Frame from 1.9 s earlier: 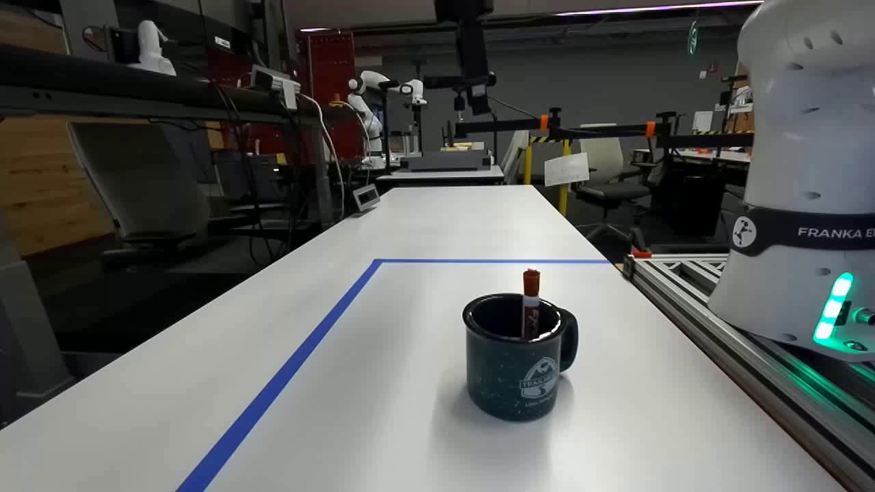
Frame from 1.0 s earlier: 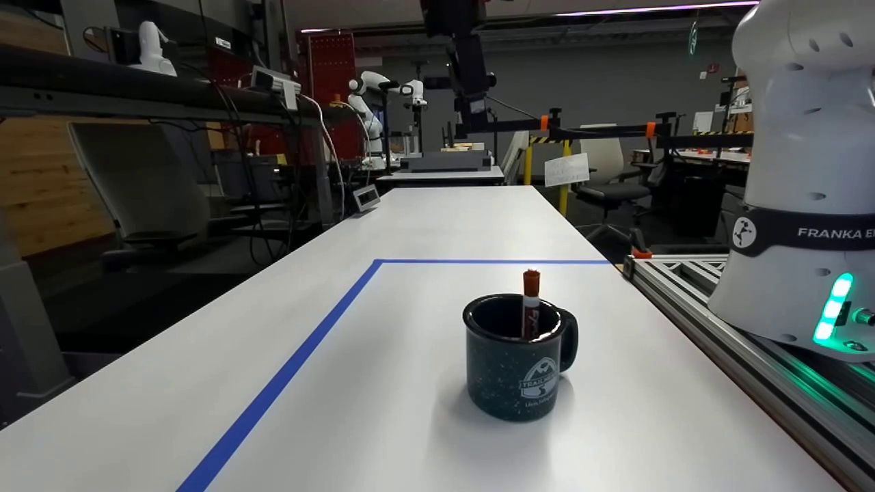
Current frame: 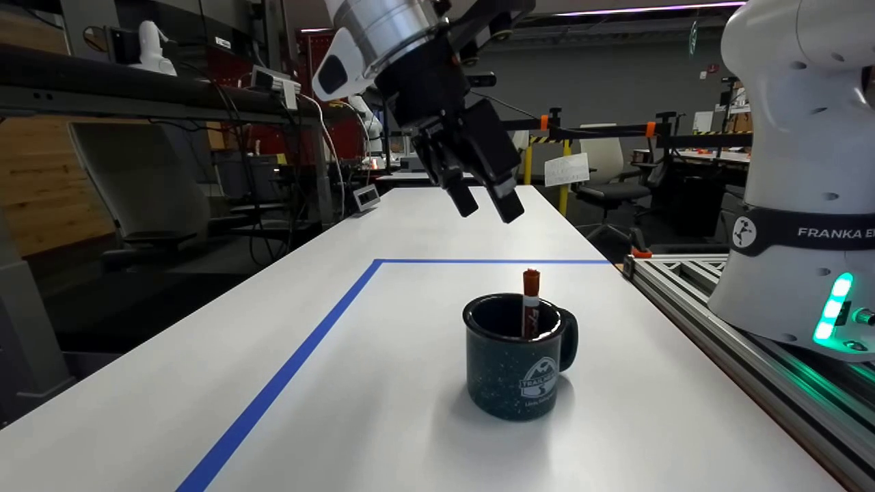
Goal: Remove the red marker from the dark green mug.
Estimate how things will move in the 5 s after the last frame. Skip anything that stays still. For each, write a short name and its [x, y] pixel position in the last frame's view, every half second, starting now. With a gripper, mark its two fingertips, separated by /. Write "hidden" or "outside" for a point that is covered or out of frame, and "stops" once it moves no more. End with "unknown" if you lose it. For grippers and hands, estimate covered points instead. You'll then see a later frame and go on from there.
gripper: [470, 213]/[511, 218] [472, 216]/[513, 222] [485, 238]/[537, 244] [501, 258]/[557, 265] [520, 273]/[557, 279] [525, 272]/[567, 278] [527, 270]/[567, 276] [526, 271]/[567, 277] [524, 268]/[556, 274] [525, 271]/[556, 277] [512, 279]/[544, 289]

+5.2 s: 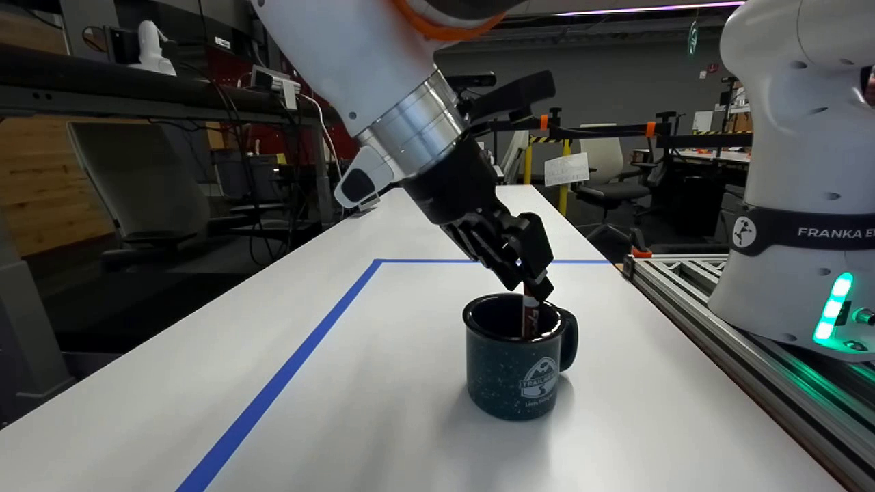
red marker: [529, 325] [533, 326] [515, 310] [468, 236] [452, 246] [444, 278] [443, 301] [453, 312] hidden hidden hidden
gripper: [513, 283]/[543, 293] [525, 291]/[537, 295] [508, 272]/[519, 276] [469, 200]/[479, 202] [437, 166]/[444, 172] [440, 241]/[448, 248] [460, 278]/[467, 286] [472, 285]/[477, 292] [495, 299]/[501, 305] [516, 308]/[522, 315] [507, 297]/[527, 317]

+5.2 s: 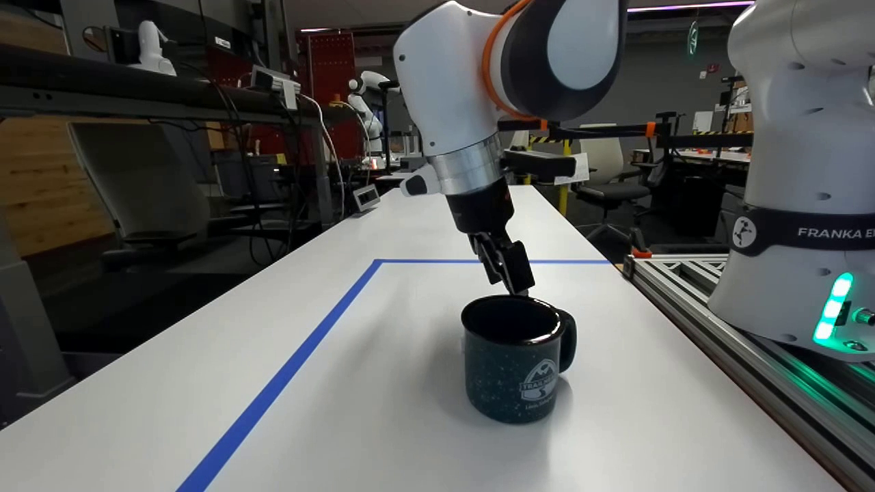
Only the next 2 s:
gripper: [496, 282]/[521, 307] [481, 236]/[508, 261] [470, 189]/[489, 214] stops

